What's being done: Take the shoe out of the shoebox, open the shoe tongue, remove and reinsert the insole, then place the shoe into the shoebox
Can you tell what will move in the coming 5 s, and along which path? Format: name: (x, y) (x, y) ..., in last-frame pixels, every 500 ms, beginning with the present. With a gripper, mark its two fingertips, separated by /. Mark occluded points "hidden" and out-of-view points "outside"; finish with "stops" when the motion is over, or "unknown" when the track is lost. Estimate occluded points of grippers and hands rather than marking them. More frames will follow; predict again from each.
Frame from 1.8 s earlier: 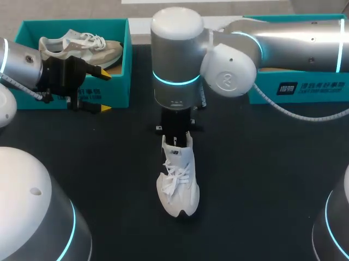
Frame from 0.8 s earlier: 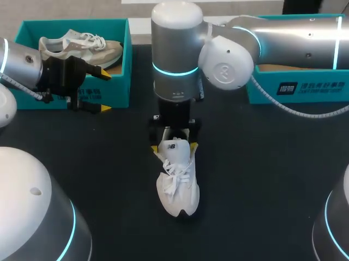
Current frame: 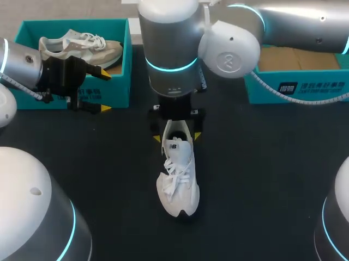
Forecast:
robot's right gripper: (161, 142)/(192, 139) (157, 148)/(190, 147) (165, 162)/(180, 162) (169, 158)/(183, 157) (175, 153)/(186, 152) (173, 144)/(178, 144) (177, 142)/(178, 142) (175, 142)/(182, 140) (167, 127)/(188, 112) (170, 130)/(185, 107) (178, 127)/(182, 100)

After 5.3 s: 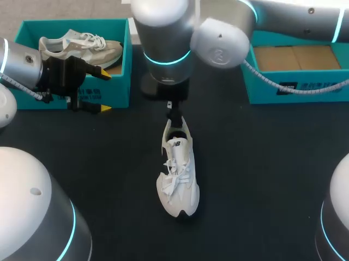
white sneaker with black logo: (178, 170) (178, 170) (179, 169) (183, 161) (194, 134) (207, 119) (233, 104) (259, 90) (285, 75) (323, 51) (333, 48)
robot's right gripper: (179, 128)/(182, 103) (177, 134)/(178, 114) (181, 129)/(182, 122) (182, 122)/(183, 119) (190, 83)/(191, 80) (199, 69)/(200, 66) (219, 52)/(219, 49) (254, 36)/(254, 33) (270, 32)/(270, 29) (320, 12)/(321, 9) (325, 12)/(326, 9)

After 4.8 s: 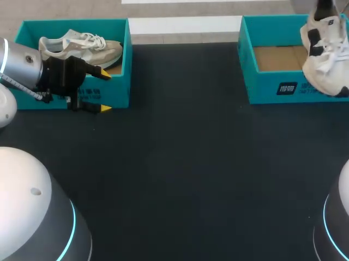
white sneaker with black logo: (329, 48) (340, 49) (342, 42) (336, 32) (328, 22) (320, 22) (314, 31) (308, 41) (305, 51) (306, 61) (306, 71)
robot's right gripper: (325, 12)/(326, 9) (344, 17)/(345, 15) outside outside outside outside outside outside (348, 46)/outside outside outside

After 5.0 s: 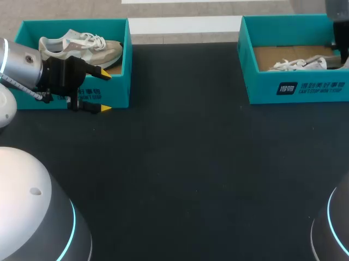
robot's left gripper: (109, 82)/(109, 109) (109, 82)/(109, 109) (109, 82)/(109, 109) (109, 82)/(109, 109) (103, 62)/(100, 91) (98, 48)/(83, 73) (97, 47)/(73, 63) (76, 33)/(52, 39) (72, 34)/(47, 32) (66, 32)/(41, 30) (56, 28)/(31, 26)
robot's right gripper: outside (348, 77)/outside (337, 69)/outside (334, 52)/outside (336, 51)/outside stops

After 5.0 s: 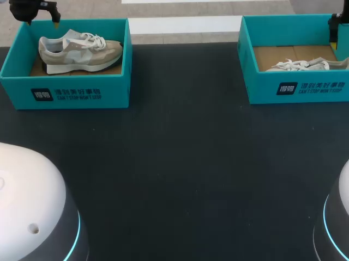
beige sneaker: (80, 53) (80, 53) (80, 53) (80, 53) (77, 49) (66, 28) (55, 10) (52, 6) (57, 11) (67, 23) (104, 49)
robot's left gripper: (56, 28)/(31, 26) (47, 37)/(36, 37) (48, 46)/(31, 45) (49, 53)/(33, 52) (45, 58)/(39, 58) (35, 40)/(31, 39) (17, 8)/(12, 7) (12, 6)/(7, 6) (15, 14)/(10, 13) (19, 27)/(14, 27) (54, 53)/(48, 53)

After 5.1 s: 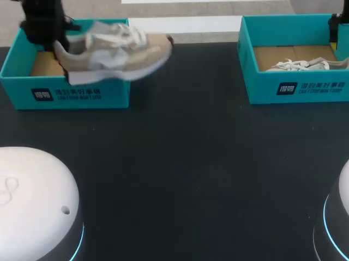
beige sneaker: (112, 54) (153, 81) (174, 104) (174, 108) (185, 132) (190, 158) (186, 167) stops
robot's left gripper: (64, 61)/(58, 61) (101, 85)/(95, 84) (121, 100)/(116, 98) (120, 107)/(115, 105) (133, 138)/(128, 138) (140, 163)/(134, 162) (135, 170)/(130, 170) (146, 172)/(125, 170) (145, 153)/(114, 161) (136, 152)/(107, 167) (124, 148)/(100, 169)

